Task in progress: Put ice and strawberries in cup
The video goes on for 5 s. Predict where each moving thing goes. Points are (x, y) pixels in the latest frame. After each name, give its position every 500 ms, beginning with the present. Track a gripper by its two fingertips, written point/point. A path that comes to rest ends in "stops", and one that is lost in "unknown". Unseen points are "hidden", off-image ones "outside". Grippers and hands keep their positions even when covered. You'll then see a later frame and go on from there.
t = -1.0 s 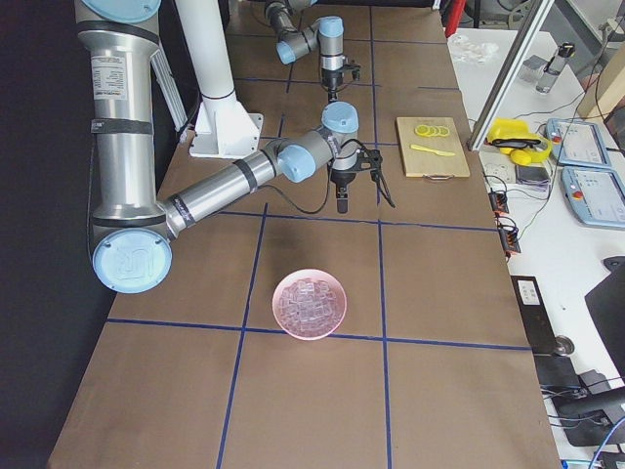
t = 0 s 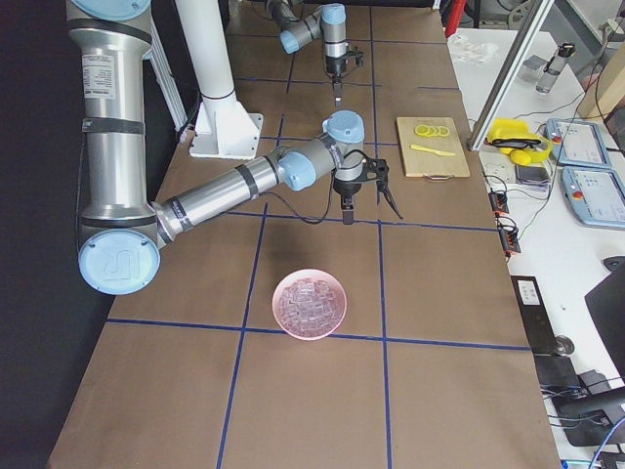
left gripper: (338, 105)/(338, 107) (344, 38)/(345, 40) outside outside outside outside outside outside outside outside outside
right gripper: (349, 224)/(349, 220) (367, 278)/(366, 274) (365, 307)/(365, 303) (361, 333)/(361, 328) (361, 338)/(361, 333) (363, 338)/(362, 333) (360, 338)/(360, 333) stops

